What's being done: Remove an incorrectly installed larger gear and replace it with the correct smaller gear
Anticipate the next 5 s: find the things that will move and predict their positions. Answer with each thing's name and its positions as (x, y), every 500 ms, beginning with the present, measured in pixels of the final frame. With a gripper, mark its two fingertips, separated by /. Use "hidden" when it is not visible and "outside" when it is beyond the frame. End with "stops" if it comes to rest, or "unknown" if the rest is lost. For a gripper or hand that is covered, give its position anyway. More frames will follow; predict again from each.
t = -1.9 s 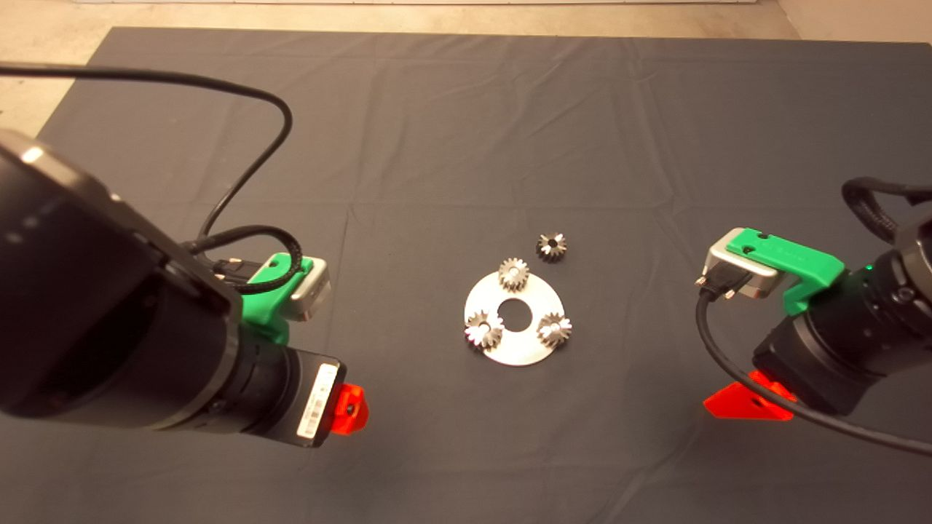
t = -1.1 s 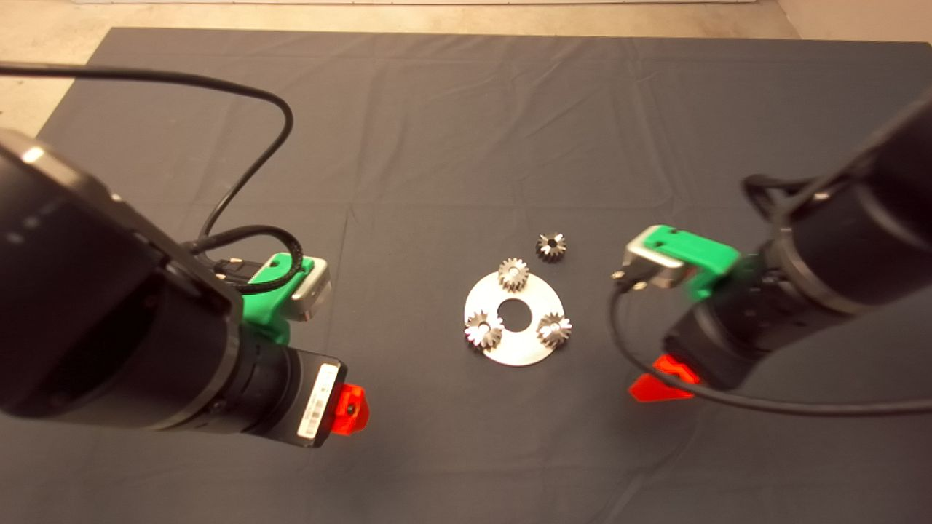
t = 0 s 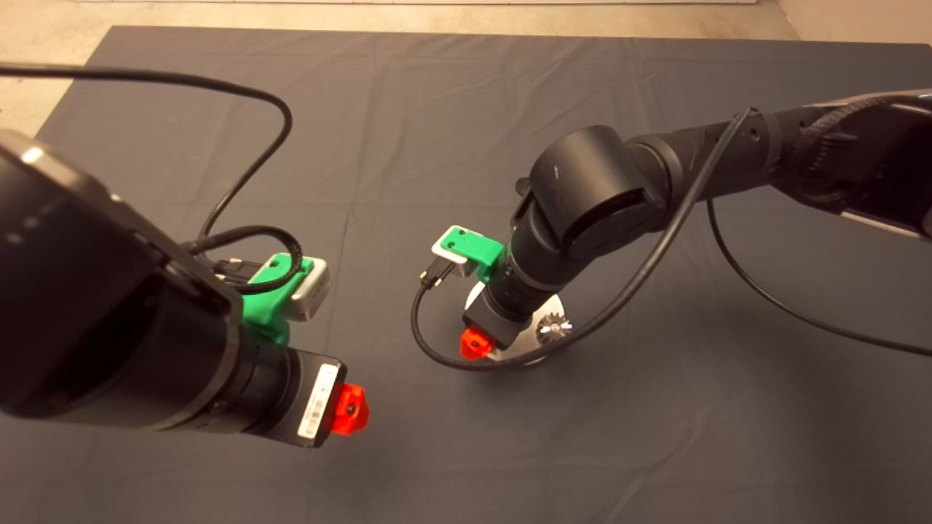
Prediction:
robot's right gripper: (470, 351)/(511, 297) (468, 353)/(506, 298) (465, 367)/(501, 312) (462, 361)/(498, 306) (459, 361)/(495, 308) (463, 353)/(497, 304) (467, 357)/(495, 313) (467, 349)/(493, 312) stops

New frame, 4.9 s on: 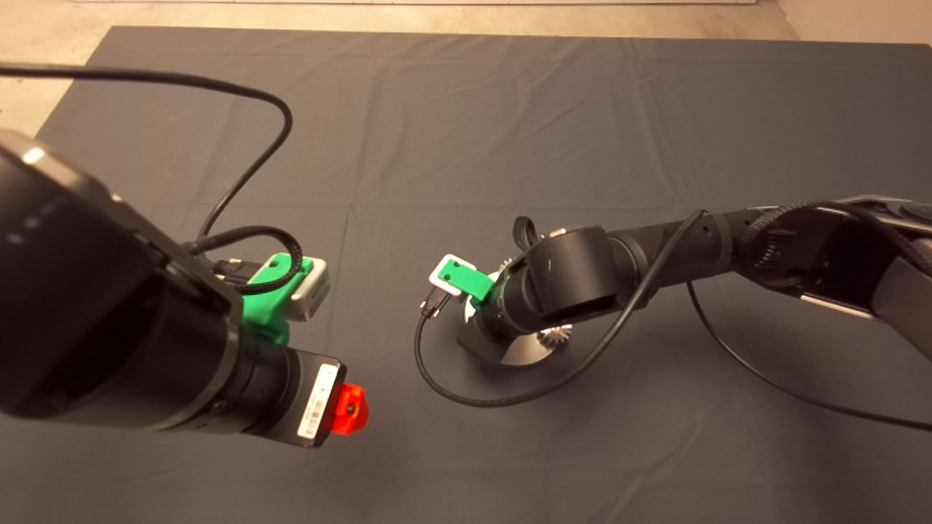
robot's right gripper: (469, 341)/(487, 315) (469, 342)/(487, 316) (470, 342)/(487, 316) (471, 320)/(487, 294) (467, 328)/(484, 300) (463, 335)/(481, 307) (452, 355)/(469, 326) (444, 369)/(462, 342) stops

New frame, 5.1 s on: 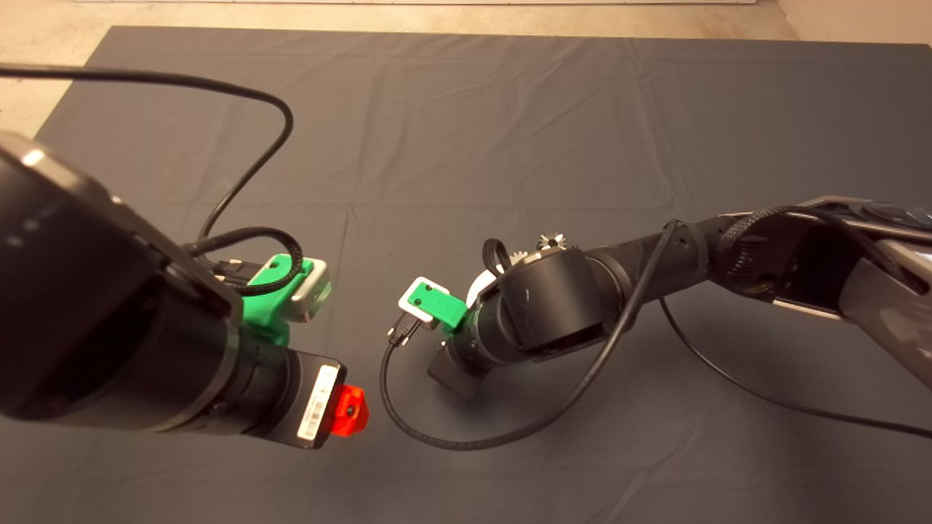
robot's right gripper: (439, 375)/(464, 338) (433, 308)/(468, 269) (507, 245)/(552, 218) (570, 245)/(620, 224) (567, 267)/(615, 247) (556, 270)/(603, 251) (544, 263)/(589, 243) (547, 251)/(592, 231) (541, 250)/(586, 231) (535, 251)/(577, 232) (538, 247)/(576, 232)

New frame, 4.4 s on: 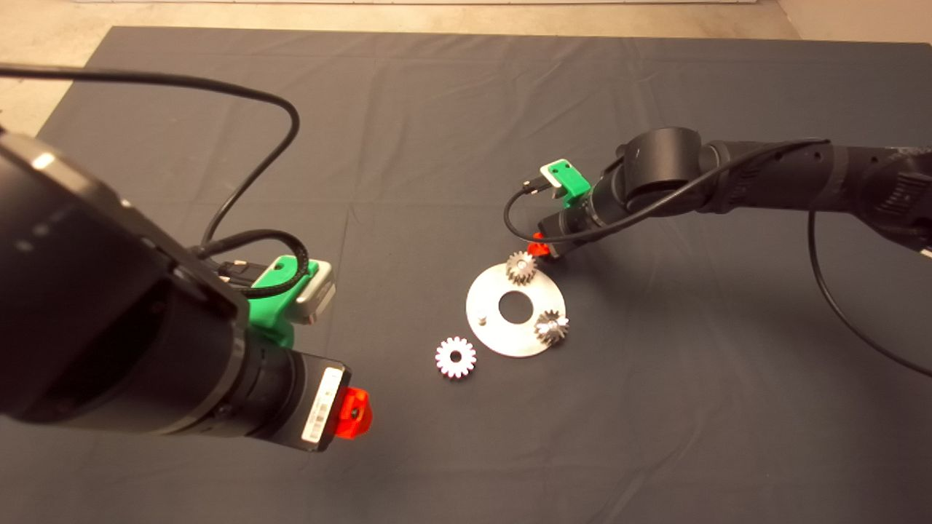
small silver gear: (550, 246) (550, 246) (550, 246) (550, 246) (550, 246) (550, 246) (550, 247) (559, 247) (571, 247) (605, 241) (622, 179)
robot's left gripper: (255, 401)/(359, 421) (255, 401)/(359, 421) (255, 401)/(359, 421) (255, 401)/(359, 421) (255, 401)/(359, 421) (255, 401)/(359, 421) (255, 401)/(359, 421) (255, 401)/(359, 421) (255, 401)/(359, 421) (257, 410)/(358, 434) (231, 410)/(329, 433)
robot's right gripper: (534, 251)/(577, 233) (538, 248)/(576, 232) (538, 249)/(572, 235) (540, 250)/(570, 237) (541, 250)/(568, 238) (542, 249)/(565, 239) (543, 252)/(564, 243) (544, 252)/(564, 244) (558, 252)/(576, 243) (602, 248)/(620, 238) (618, 182)/(636, 172)

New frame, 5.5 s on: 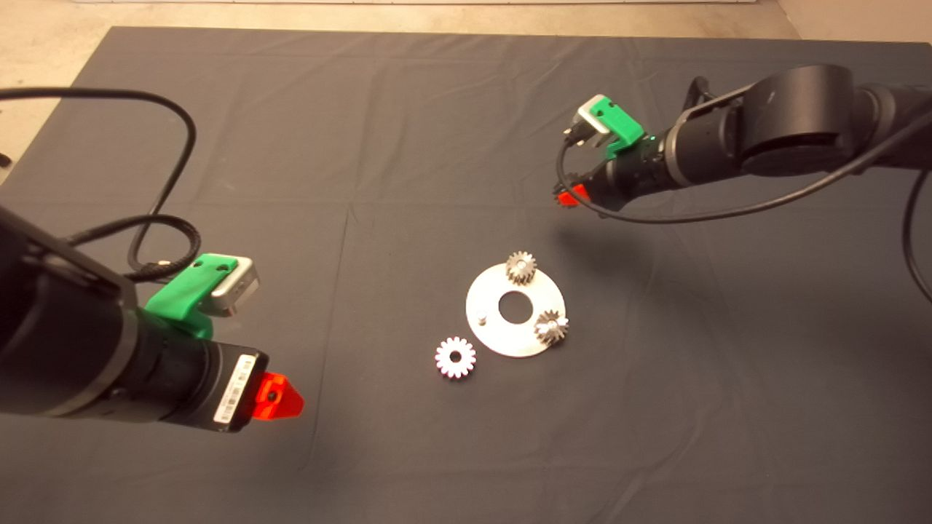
small silver gear: (568, 192) (521, 208) (498, 232) (481, 258) (464, 285) (467, 296) (473, 306) (474, 303) (477, 306) stops
robot's left gripper: (196, 394)/(294, 406) (191, 357)/(286, 363) (189, 350)/(284, 354) (187, 365)/(284, 370) (186, 372)/(284, 377) (186, 375)/(284, 380) (185, 377)/(283, 381) (183, 385)/(282, 390) stops
robot's right gripper: (565, 197)/(581, 184) (514, 217)/(529, 202) (480, 251)/(493, 233) (462, 278)/(475, 257) (461, 299)/(472, 276) (470, 313)/(481, 290) (471, 321)/(481, 298) (470, 315)/(479, 292) (472, 317)/(482, 295) stops

